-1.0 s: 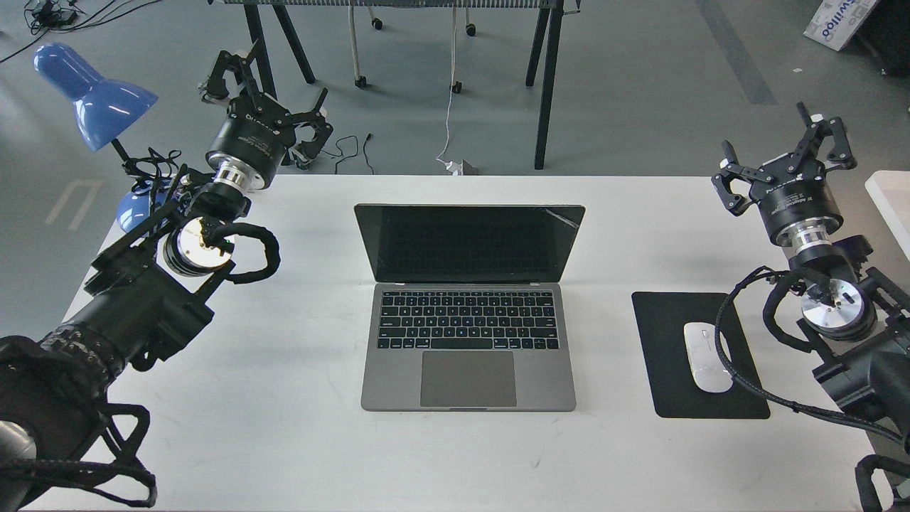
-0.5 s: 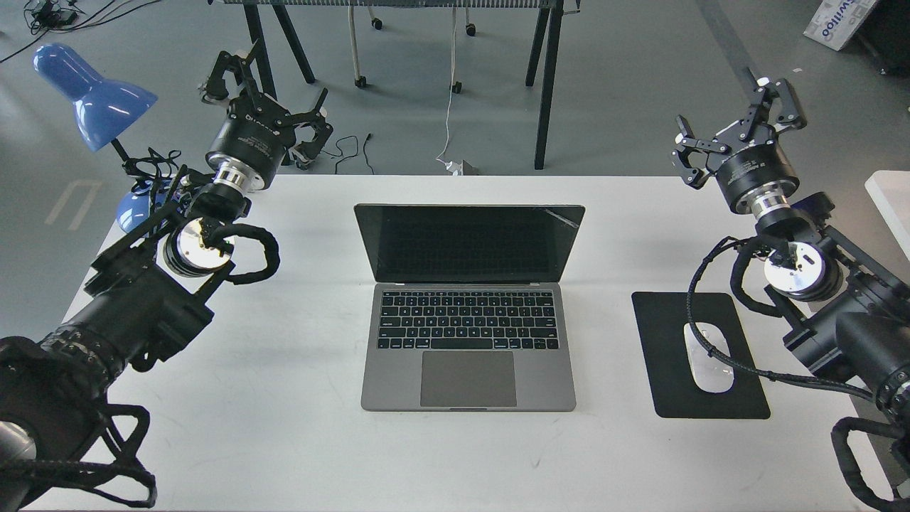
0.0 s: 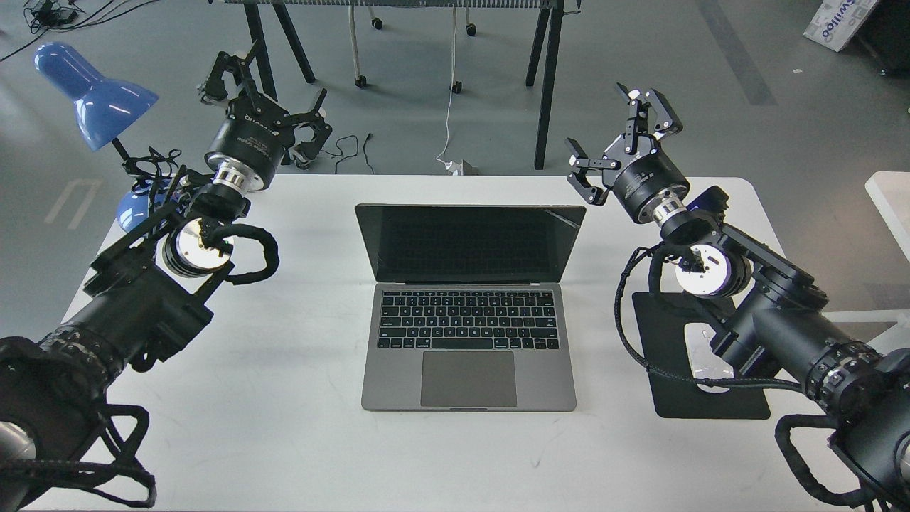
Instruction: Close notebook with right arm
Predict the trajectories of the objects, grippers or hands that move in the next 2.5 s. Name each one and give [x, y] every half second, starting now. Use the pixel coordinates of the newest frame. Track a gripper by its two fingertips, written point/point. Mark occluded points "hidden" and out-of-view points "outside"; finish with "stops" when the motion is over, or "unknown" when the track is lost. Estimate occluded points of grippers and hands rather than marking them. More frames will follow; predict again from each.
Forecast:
grey laptop: [468, 306] [468, 329] [468, 344] stops
robot's right gripper: [608, 92]/[564, 142] [552, 141]/[520, 196] [521, 214]/[512, 267] [504, 283]/[513, 330] [506, 297]/[519, 340] [619, 94]/[587, 149]

